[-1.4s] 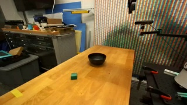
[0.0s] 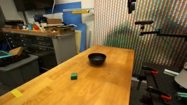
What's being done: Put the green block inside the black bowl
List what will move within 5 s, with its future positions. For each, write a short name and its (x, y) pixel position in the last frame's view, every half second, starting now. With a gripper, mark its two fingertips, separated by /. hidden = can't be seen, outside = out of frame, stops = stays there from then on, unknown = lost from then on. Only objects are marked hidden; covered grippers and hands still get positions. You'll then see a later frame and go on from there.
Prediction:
gripper: (130, 14)/(132, 11) (123, 18)/(125, 17) (113, 28)/(115, 28) (103, 40)/(105, 43) (92, 52)/(94, 57) (84, 61)/(85, 67) (79, 68)/(79, 75) (75, 70)/(74, 78) (74, 71)/(73, 79) (75, 72)/(74, 79) (75, 75)/(74, 78)

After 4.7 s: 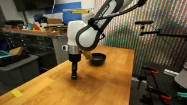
green block: (74, 76) (74, 76) (74, 71) (79, 64) (83, 57) (88, 50) (94, 53) (97, 57) hidden hidden hidden
gripper: (75, 73)/(74, 79) (75, 74)/(75, 78) (74, 69)/(74, 72) (74, 57)/(74, 59) (80, 49)/(79, 51) (89, 49)/(88, 51) (95, 51)/(94, 53) (98, 55)/(96, 57) (99, 57)/(97, 59) (100, 54)/(95, 57) (98, 49)/(92, 51)

